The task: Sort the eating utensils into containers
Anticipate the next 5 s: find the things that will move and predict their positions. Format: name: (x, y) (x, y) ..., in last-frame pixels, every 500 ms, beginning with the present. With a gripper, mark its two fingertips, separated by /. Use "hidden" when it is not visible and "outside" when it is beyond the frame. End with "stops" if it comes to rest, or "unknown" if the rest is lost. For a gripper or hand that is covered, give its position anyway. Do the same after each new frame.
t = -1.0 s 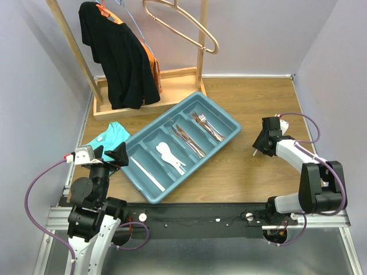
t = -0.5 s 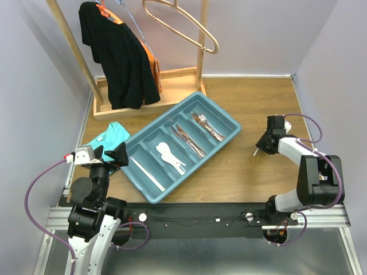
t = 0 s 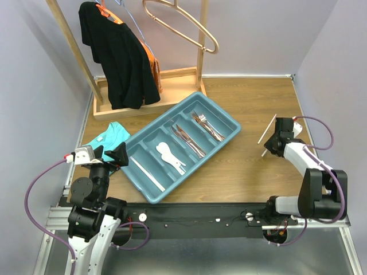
white chopstick: (272, 143) (243, 122) (184, 124) (143, 160) (148, 168) (150, 172) stops
white chopstick: (267, 129) (267, 129) (267, 129) (267, 129) (267, 129) (267, 129) (267, 129) (267, 129) (269, 127) (253, 111) (197, 121)
robot's right gripper: (269, 147)/(269, 147) (257, 131)/(257, 131) (190, 137)/(190, 137) (153, 169)/(153, 169) (154, 173)/(161, 168) (201, 126)/(214, 125) (256, 127)/(267, 132) (259, 135)/(266, 139) (267, 139)/(267, 139) (261, 124)/(261, 124) (207, 134)/(207, 134)

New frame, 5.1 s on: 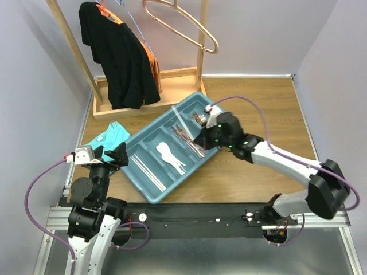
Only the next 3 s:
white chopstick: (184, 124) (145, 162) (150, 170) stops
robot's left gripper: (102, 145)/(123, 142) (102, 145)/(123, 142) (102, 145)/(123, 142) (98, 146)/(120, 144) (87, 151)/(111, 149) (82, 153)/(107, 150) (83, 153)/(107, 150)
robot's right gripper: (195, 140)/(195, 140) (157, 171)/(157, 171) (158, 168)/(170, 157) (239, 111)/(256, 116) (284, 118)/(302, 129) (301, 138)/(319, 146) (294, 138)/(313, 146)

